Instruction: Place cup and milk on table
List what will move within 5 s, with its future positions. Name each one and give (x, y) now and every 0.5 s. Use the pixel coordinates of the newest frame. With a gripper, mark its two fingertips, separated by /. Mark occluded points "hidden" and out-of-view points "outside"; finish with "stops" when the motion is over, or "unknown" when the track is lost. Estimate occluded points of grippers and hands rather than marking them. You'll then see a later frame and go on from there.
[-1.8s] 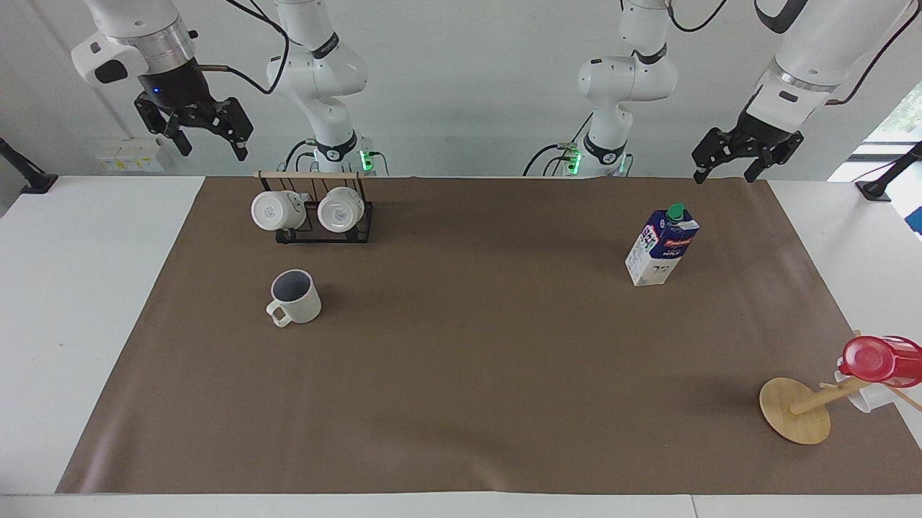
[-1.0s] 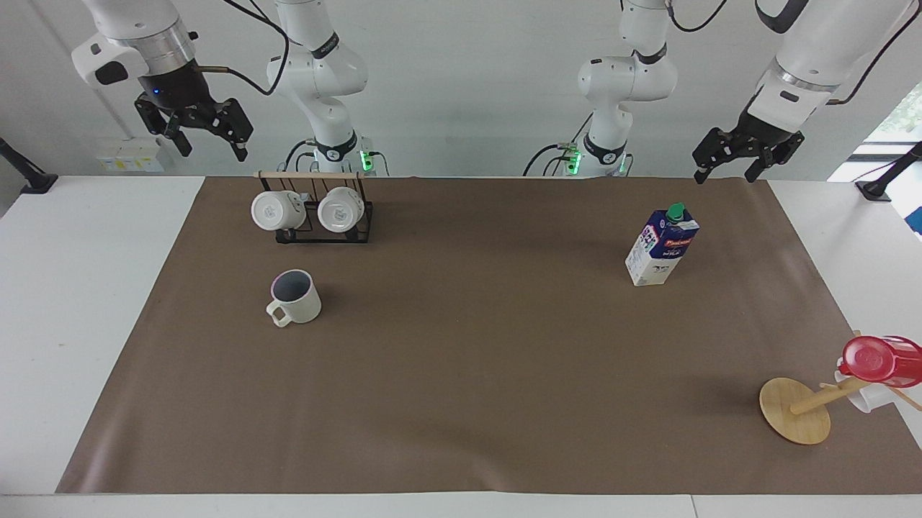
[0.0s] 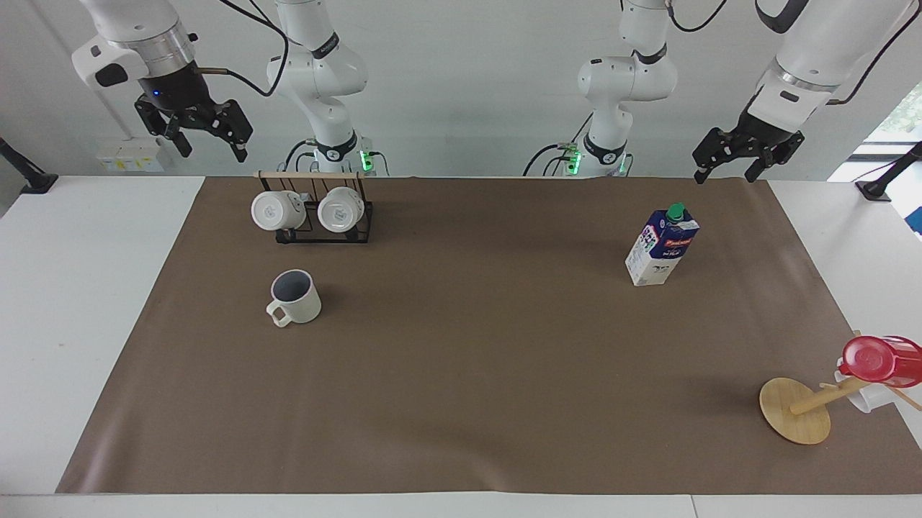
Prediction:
robot's left gripper: (702, 180)/(748, 178) (702, 180)/(748, 178) (702, 180)/(748, 178) (702, 180)/(748, 178) (702, 180)/(748, 178) (702, 180)/(748, 178) (703, 180)/(750, 178) (699, 176)/(745, 175) (695, 177)/(740, 175) (680, 171)/(723, 170) (677, 175)/(720, 173)
robot's right gripper: (189, 153)/(240, 158) (189, 153)/(241, 158) (188, 152)/(240, 157) (191, 159)/(242, 165) (233, 216)/(283, 219) (273, 267)/(318, 267) (284, 282)/(326, 280) (289, 292)/(330, 289) (302, 294)/(320, 293) (310, 294)/(311, 294) (309, 278)/(311, 278)

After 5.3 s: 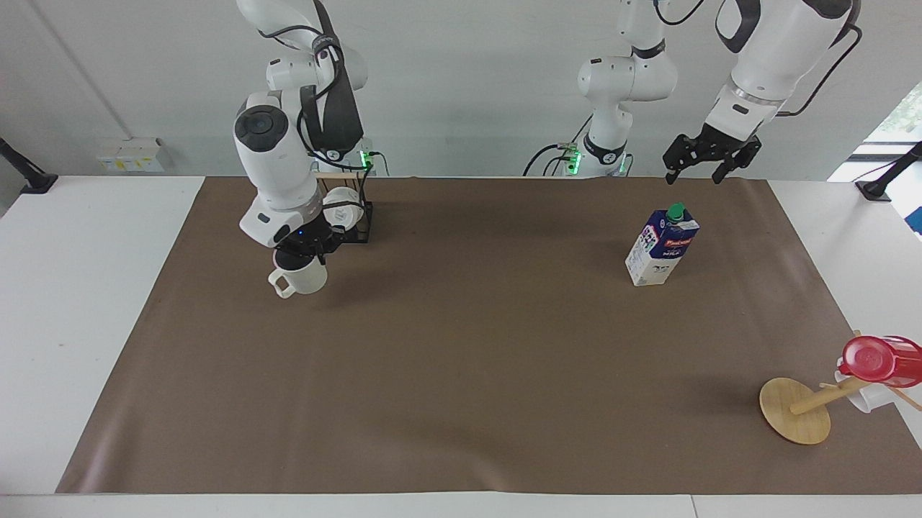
white mug with dark interior: (300, 269) (351, 255) (406, 248) (437, 254) (444, 263) stops
robot's left gripper: (672, 181)/(715, 180) (667, 189)/(709, 188) (664, 195)/(705, 194) (660, 201)/(700, 200) (659, 209)/(699, 207) (654, 216)/(693, 215) (652, 222)/(691, 221) (655, 225)/(694, 223) (654, 225)/(692, 224) (658, 228)/(686, 227) (661, 228)/(686, 227)
robot's right gripper: (319, 262)/(321, 262) (373, 248)/(375, 248) (425, 245)/(427, 245) (458, 255)/(459, 255) (462, 265)/(463, 265) (461, 265)/(462, 265) (463, 264)/(464, 264) (455, 263)/(473, 263) (445, 246)/(485, 246) (405, 231)/(448, 231) (315, 206)/(362, 207)

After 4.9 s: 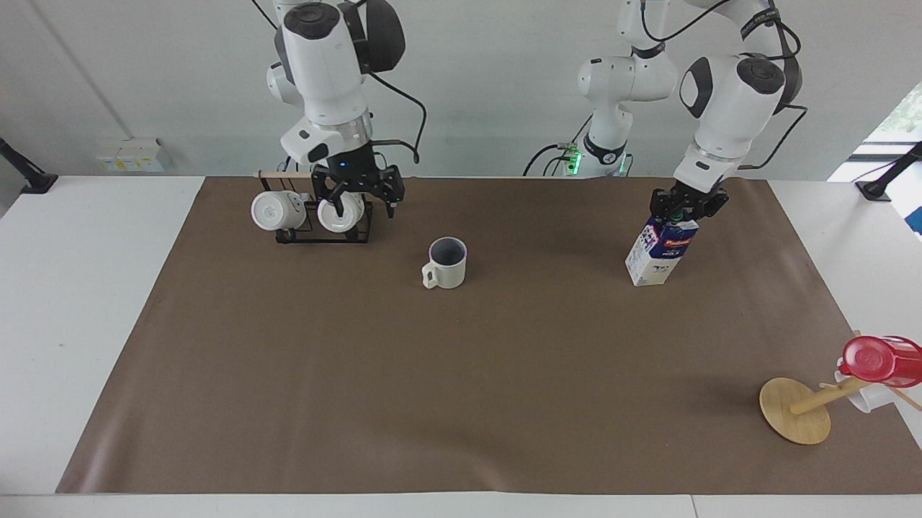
blue and white milk carton: (661, 246) (667, 243) (636, 234) (602, 229) (567, 228) (537, 235) (522, 248) (514, 255) stops
robot's left gripper: (659, 228)/(686, 227) (668, 223)/(691, 223) (638, 211)/(662, 210) (599, 204)/(623, 203) (563, 203)/(587, 202) (527, 212)/(550, 210) (513, 228)/(535, 226) (502, 234)/(532, 230) (498, 229)/(539, 224) (539, 210)/(585, 204) (626, 197)/(676, 194)
robot's right gripper: (345, 215)/(391, 216) (256, 191)/(303, 193) (223, 182)/(271, 185) (200, 162)/(251, 165) (194, 158)/(245, 163) (194, 156)/(245, 161) (199, 153)/(251, 158) stops

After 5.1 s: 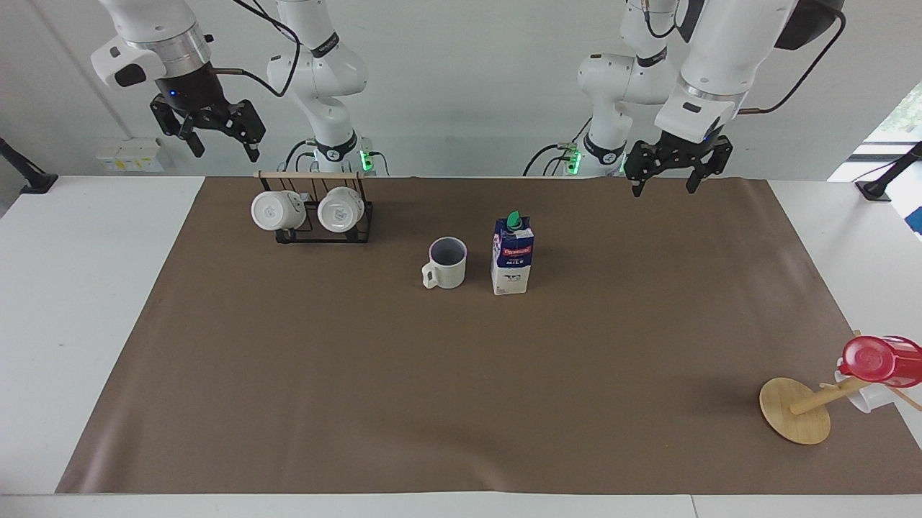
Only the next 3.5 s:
robot's left gripper: (637, 194)/(686, 191) (683, 188)/(733, 185) (686, 187)/(736, 184) (691, 187)/(741, 183) (694, 187)/(743, 183) (695, 183)/(745, 179) (705, 184)/(753, 179) (696, 183)/(745, 179)

